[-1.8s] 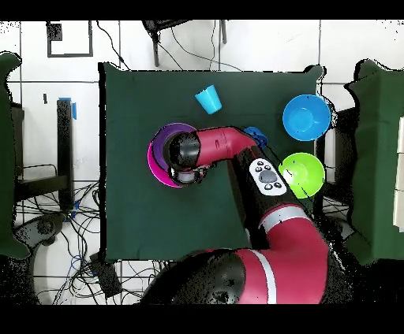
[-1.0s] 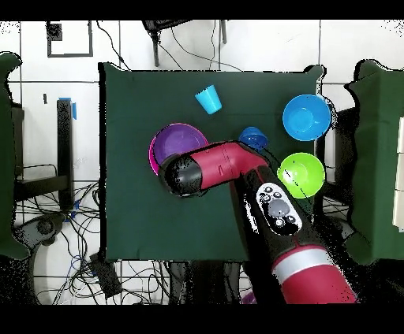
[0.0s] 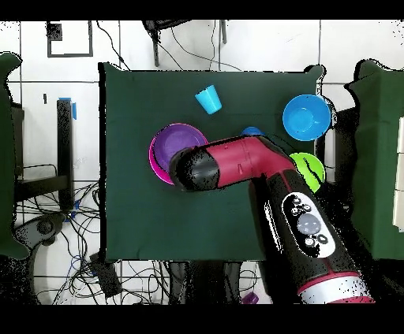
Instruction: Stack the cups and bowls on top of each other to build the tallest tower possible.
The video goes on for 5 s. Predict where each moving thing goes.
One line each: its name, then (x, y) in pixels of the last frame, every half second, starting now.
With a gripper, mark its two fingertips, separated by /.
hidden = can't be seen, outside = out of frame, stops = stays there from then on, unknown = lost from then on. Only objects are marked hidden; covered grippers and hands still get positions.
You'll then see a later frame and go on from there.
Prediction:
gripper: (196, 157)/(209, 156) (214, 153)/(227, 153) (226, 152)/(239, 152) (233, 151)/(246, 150) (247, 153)/(260, 152) (269, 157)/(282, 155) (276, 157)/(289, 155) (276, 156)/(289, 154) (271, 157)/(284, 155) (268, 160)/(281, 158) (266, 158)/(279, 155)

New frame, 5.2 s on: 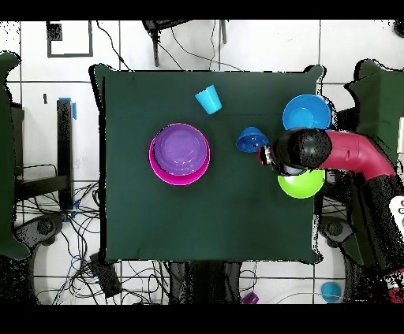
gripper: (263, 156)/(275, 154) (259, 156)/(271, 154) (259, 156)/(270, 154) (259, 156)/(271, 154) (265, 153)/(277, 151) (269, 151)/(282, 149) (276, 154)/(288, 153) (284, 159)/(296, 157) (280, 164)/(293, 162) (278, 167)/(290, 165) (275, 168)/(287, 166)

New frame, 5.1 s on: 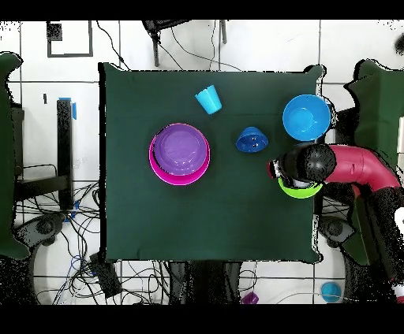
gripper: (271, 169)/(283, 167) (267, 168)/(279, 165) (267, 165)/(279, 162) (267, 164)/(278, 162) (265, 164)/(277, 161) (267, 162)/(278, 159) (271, 160)/(283, 157) (275, 160)/(287, 157) (271, 165)/(283, 160) (269, 169)/(280, 165) (271, 172)/(282, 167)

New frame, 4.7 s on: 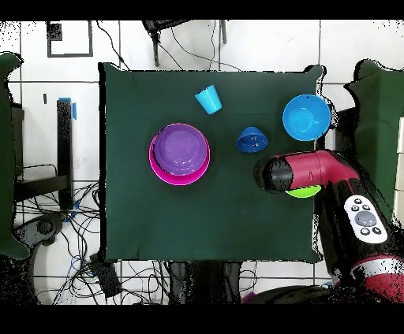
lime green bowl: (302, 175) (305, 176) (307, 178) (311, 179) (311, 179) (309, 179) (305, 180) (302, 180) (310, 175) stops
gripper: (269, 169)/(280, 165) (272, 172)/(283, 168) (283, 181)/(294, 177) (288, 186)/(300, 182) (289, 186)/(300, 182) (287, 184)/(299, 181) (282, 185)/(293, 182) (280, 188)/(291, 184) (282, 189)/(293, 186) (286, 187)/(298, 185) (287, 187)/(299, 185)

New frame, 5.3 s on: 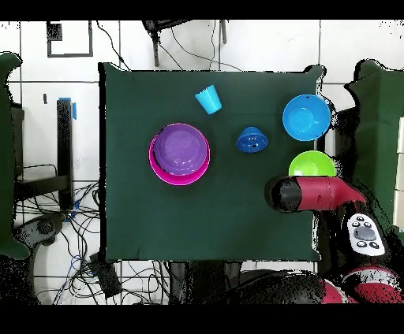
lime green bowl: (312, 174) (310, 176) (309, 178) (309, 182) (311, 182) (310, 180) (307, 179) (302, 181) (300, 183) (293, 183) (285, 183)
gripper: (284, 189)/(296, 186) (280, 192)/(291, 189) (279, 192)/(291, 189) (282, 191)/(289, 189) (287, 186)/(287, 186) (287, 185)/(287, 185) (284, 184)/(284, 184) (281, 184)/(281, 184) (279, 186)/(279, 186) (271, 188)/(271, 188) (262, 186)/(262, 186)

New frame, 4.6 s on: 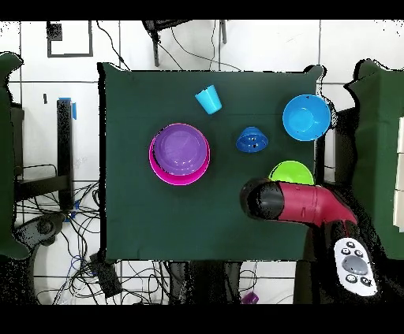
lime green bowl: (291, 183) (283, 182) (275, 183) (264, 183) (246, 183) (232, 181) (227, 182) (223, 182) (218, 182) (212, 181) (207, 176)
gripper: (269, 187)/(269, 187) (260, 186)/(260, 186) (252, 188)/(252, 188) (242, 187)/(242, 187) (222, 189)/(222, 189) (203, 185)/(203, 185) (201, 184)/(201, 184) (201, 184)/(201, 184) (192, 183)/(192, 183) (187, 180)/(187, 180) (183, 174)/(183, 174)

